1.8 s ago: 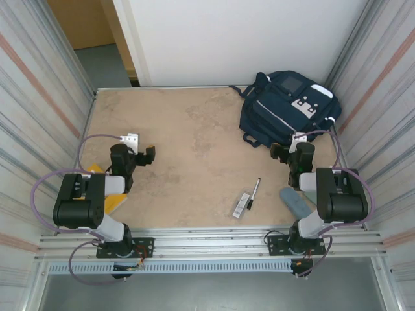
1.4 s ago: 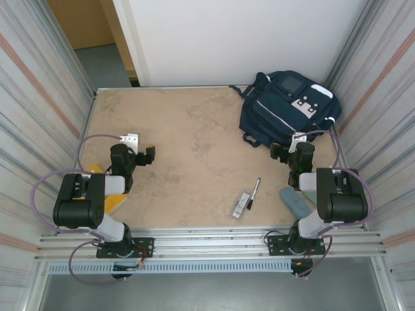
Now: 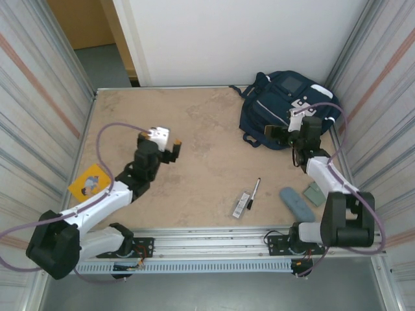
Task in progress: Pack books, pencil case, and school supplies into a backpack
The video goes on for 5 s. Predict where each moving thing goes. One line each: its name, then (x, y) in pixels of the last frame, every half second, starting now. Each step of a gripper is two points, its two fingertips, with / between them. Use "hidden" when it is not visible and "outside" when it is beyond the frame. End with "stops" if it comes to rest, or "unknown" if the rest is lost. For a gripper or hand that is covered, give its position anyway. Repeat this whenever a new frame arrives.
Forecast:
navy blue backpack: (287, 109) (287, 109) (287, 109) (281, 110) (256, 113) (226, 117) (224, 117) (222, 117) (217, 121) (211, 132) (210, 133)
left gripper: (179, 141)/(143, 134) (189, 160)/(161, 148) (193, 164)/(165, 152) (195, 167)/(167, 154) (194, 166)/(166, 154) (187, 162)/(160, 153) (182, 160)/(154, 153) (185, 158)/(156, 152) (182, 155)/(155, 149) (178, 154)/(155, 147) (172, 154)/(162, 150)
right gripper: (267, 128)/(298, 123) (287, 135)/(311, 127) (264, 126)/(282, 128) (245, 126)/(256, 130) (214, 135)/(221, 137) (194, 141)/(204, 142) (211, 144)/(222, 143) (209, 155)/(215, 156) (201, 155)/(209, 159) (194, 161)/(209, 167) (202, 158)/(217, 160)

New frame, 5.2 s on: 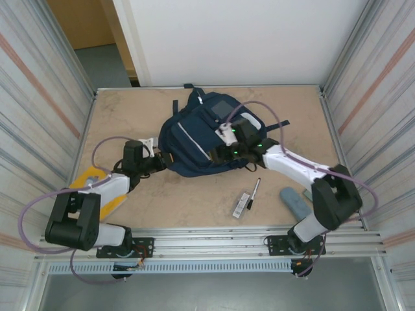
navy blue backpack: (211, 134) (211, 133) (211, 130) (210, 131) (210, 132) (212, 133) (215, 136) (219, 138) stops
left gripper: (172, 155)/(165, 152) (176, 147)/(169, 143) (178, 133)/(171, 130) (178, 132)/(171, 128) (178, 132)/(171, 128) (179, 137)/(172, 133) (183, 150)/(175, 146) (187, 163)/(179, 159) (192, 180)/(174, 173) (216, 185)/(198, 173) (219, 184)/(209, 177)
right gripper: (211, 156)/(227, 154) (236, 171)/(249, 163) (233, 173)/(244, 166) (230, 172)/(238, 167) (229, 174)/(235, 169) (223, 176)/(229, 171) (212, 178)/(218, 173) (201, 180)/(208, 175) (214, 164)/(223, 158) (237, 156)/(247, 150) (232, 164)/(242, 158)

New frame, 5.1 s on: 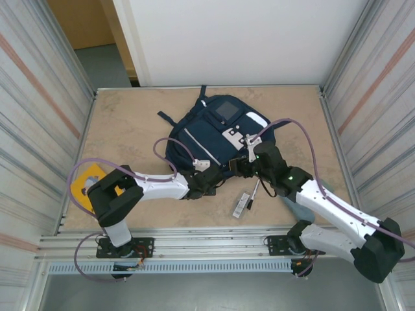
navy blue backpack: (218, 138) (218, 138) (219, 138) (219, 139) (213, 143) (202, 147) (204, 147) (206, 143) stops
left gripper: (219, 183)/(210, 178) (216, 183)/(212, 180) (213, 182)/(210, 179) (207, 180)/(204, 178) (187, 179)/(185, 177) (190, 186)/(188, 184) (195, 187)/(191, 183) (190, 185)/(179, 179) (194, 183)/(182, 176) (212, 182)/(204, 174) (218, 181)/(213, 176)
right gripper: (230, 166)/(241, 160) (234, 167)/(244, 165) (227, 166)/(237, 174) (229, 167)/(235, 172) (238, 160)/(249, 166) (229, 163)/(247, 175) (220, 172)/(235, 183) (235, 164)/(245, 171) (244, 158)/(252, 164) (242, 154)/(255, 165) (239, 157)/(254, 167)

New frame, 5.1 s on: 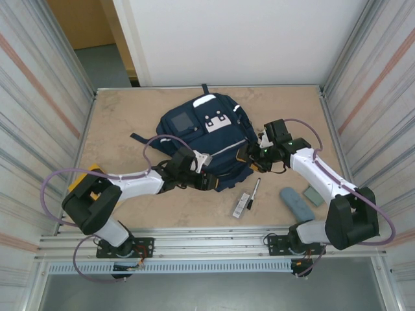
navy blue backpack: (207, 141) (209, 141) (209, 141) (206, 139) (198, 137) stops
left gripper: (219, 181)/(214, 176) (220, 183)/(217, 179) (219, 183)/(217, 180) (202, 174)/(200, 171) (169, 161)/(167, 158) (173, 161)/(167, 157) (170, 175)/(160, 167) (143, 182)/(130, 185) (143, 181)/(131, 187) (162, 176)/(154, 172) (162, 183)/(155, 177)
right gripper: (239, 157)/(254, 168) (230, 164)/(246, 179) (224, 170)/(239, 186) (227, 170)/(232, 176) (225, 162)/(232, 169) (229, 157)/(243, 166) (248, 164)/(257, 167) (241, 162)/(249, 166) (228, 163)/(235, 167) (217, 168)/(225, 170) (217, 168)/(224, 168)

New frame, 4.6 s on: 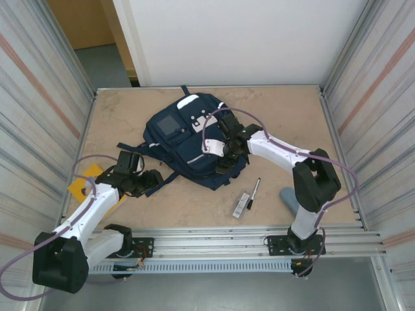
navy blue backpack: (197, 139) (195, 137) (195, 137) (194, 136) (201, 139) (212, 138) (217, 135) (219, 133) stops
left gripper: (162, 176)/(154, 172) (162, 185)/(155, 178) (165, 184)/(158, 178) (166, 183)/(158, 177) (175, 163)/(169, 156) (179, 136)/(175, 129) (159, 151)/(154, 143) (140, 174)/(129, 180) (132, 183)/(116, 205) (159, 190)/(138, 207) (145, 184)/(125, 202)
right gripper: (219, 170)/(226, 171) (217, 168)/(223, 168) (216, 161)/(221, 161) (215, 156)/(220, 157) (213, 144)/(219, 145) (215, 134)/(221, 137) (213, 141)/(219, 146) (208, 149)/(217, 154) (207, 150)/(218, 151) (215, 143)/(225, 144) (213, 146)/(222, 146)

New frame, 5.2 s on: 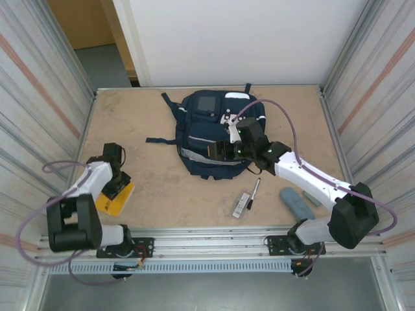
yellow book: (106, 191) (109, 189) (149, 190) (176, 202) (180, 205) (180, 205) (180, 197) (180, 187) (180, 178) (183, 174) (185, 171)
left gripper: (129, 179)/(111, 198) (134, 176)/(115, 195) (172, 188)/(151, 201) (198, 208)/(173, 216) (170, 200)/(147, 215) (167, 200)/(144, 217) (170, 194)/(153, 208) (174, 186)/(163, 196) (177, 179)/(174, 184) (183, 176)/(178, 182) (188, 173)/(182, 179)
right gripper: (209, 150)/(218, 148) (205, 155)/(214, 154) (204, 158)/(214, 156) (207, 173)/(215, 170) (196, 195)/(204, 194) (193, 200)/(201, 199) (193, 207)/(201, 195) (193, 215)/(202, 190) (193, 224)/(203, 185) (192, 212)/(207, 185) (192, 201)/(210, 185)

